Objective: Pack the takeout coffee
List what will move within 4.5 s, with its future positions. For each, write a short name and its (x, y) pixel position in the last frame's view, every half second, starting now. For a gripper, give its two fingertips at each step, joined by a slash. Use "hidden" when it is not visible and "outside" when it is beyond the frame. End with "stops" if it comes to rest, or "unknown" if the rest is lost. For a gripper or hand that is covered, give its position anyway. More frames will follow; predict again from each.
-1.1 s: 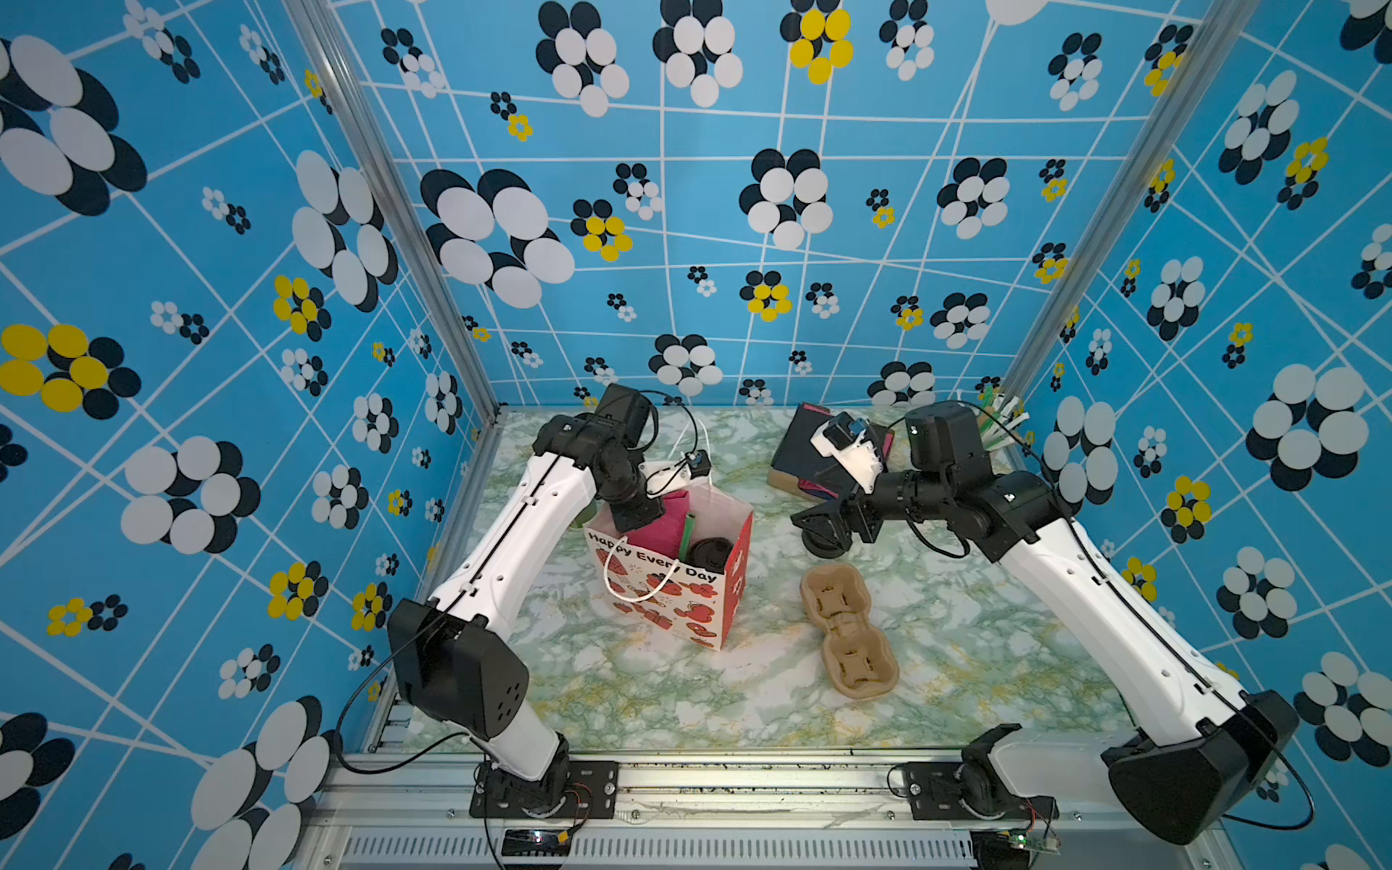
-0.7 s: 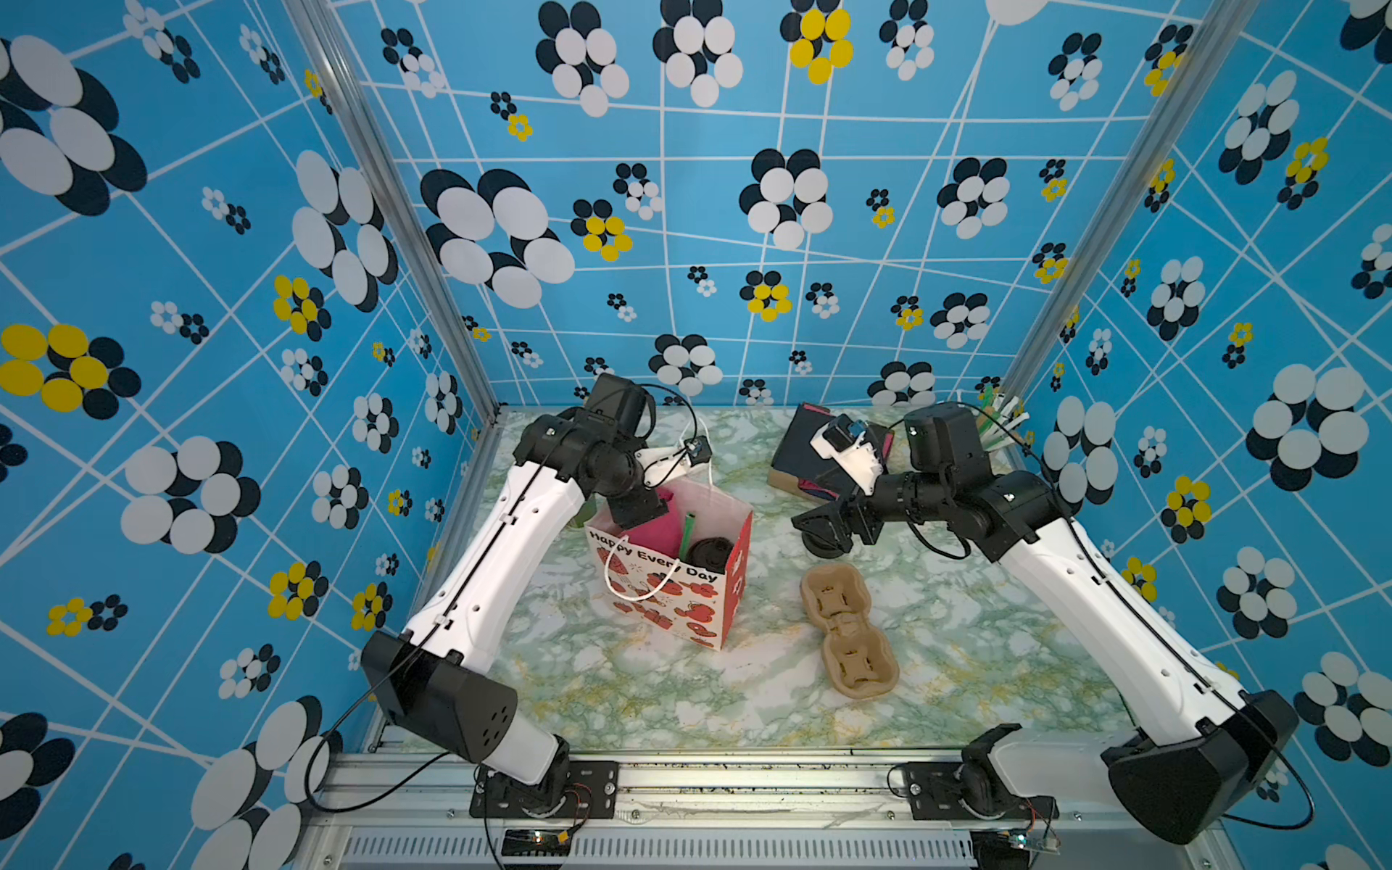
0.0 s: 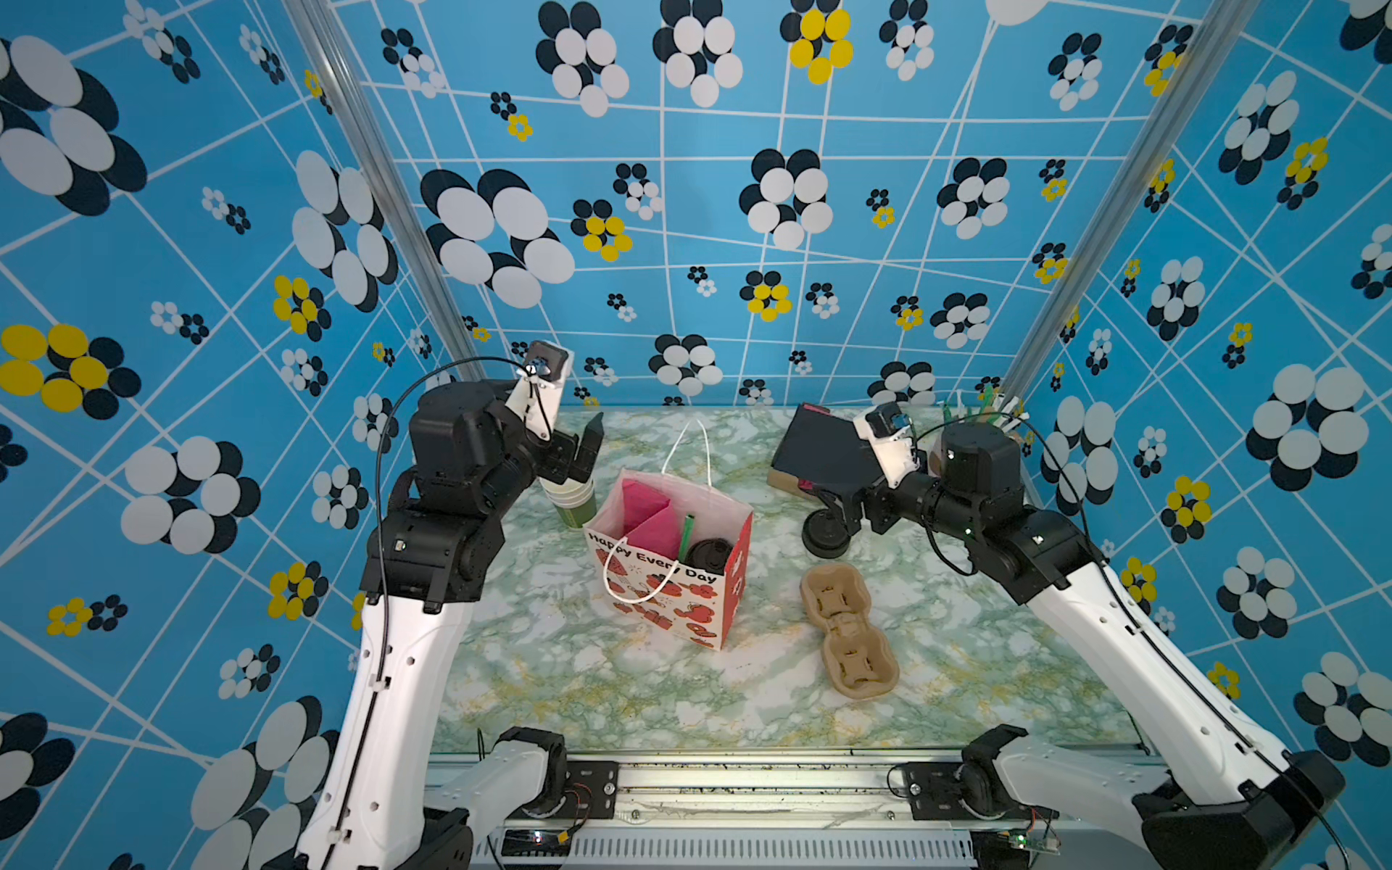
robot's left gripper: (529, 385)/(602, 417) (485, 488)/(547, 476) (493, 540)/(547, 520) (505, 538)/(559, 524) (512, 531)/(567, 521) (526, 526)/(580, 521) (557, 519)/(610, 521) stops
robot's right gripper: (816, 487)/(861, 453) (895, 496)/(952, 498) (897, 527)/(950, 532) stops

